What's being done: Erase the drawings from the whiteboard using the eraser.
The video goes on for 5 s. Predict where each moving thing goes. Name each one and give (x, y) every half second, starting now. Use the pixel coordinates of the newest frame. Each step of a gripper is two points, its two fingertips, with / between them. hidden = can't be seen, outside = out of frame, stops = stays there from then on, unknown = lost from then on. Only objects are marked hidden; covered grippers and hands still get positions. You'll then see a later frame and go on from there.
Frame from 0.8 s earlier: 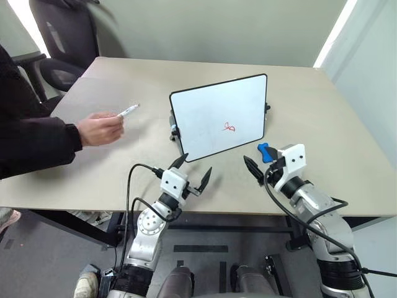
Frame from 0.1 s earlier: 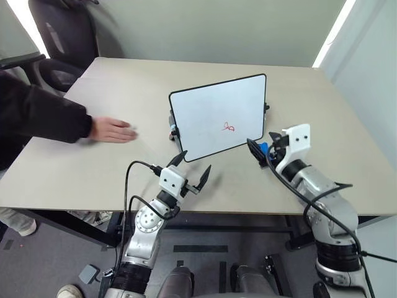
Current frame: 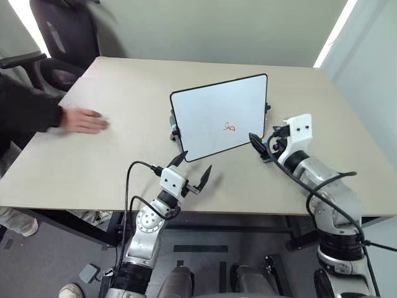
blue bone-shaped eraser: (265, 153) (265, 153) (265, 153) (264, 137) (242, 127) (227, 135) (227, 141) (228, 142) (230, 139) (226, 132) (230, 130)
right gripper: (249, 133)/(273, 127) (253, 142)/(273, 137) (256, 151)/(273, 148) (257, 137)/(268, 135) (236, 127)/(246, 125) (222, 136)/(232, 132) (222, 142)/(231, 138) (223, 143)/(232, 139) (225, 141)/(234, 137) (221, 133)/(230, 130) (225, 131)/(234, 128)

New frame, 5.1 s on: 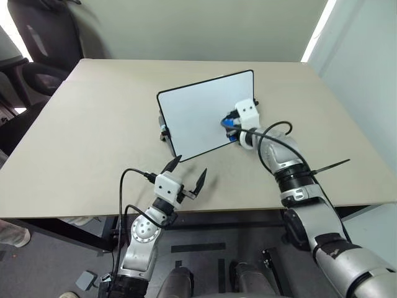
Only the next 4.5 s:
blue bone-shaped eraser: (231, 130) (226, 135) (229, 124) (227, 135) (227, 133) (224, 131) (222, 140) (227, 141) (246, 148) (265, 156)
right gripper: (226, 131)/(235, 127) (221, 136)/(230, 132) (224, 124)/(233, 121) (222, 135)/(232, 132) (222, 134)/(232, 131) (219, 131)/(228, 128) (218, 141)/(227, 137) (222, 142)/(232, 138) (239, 146)/(251, 144) (257, 151)/(271, 150)

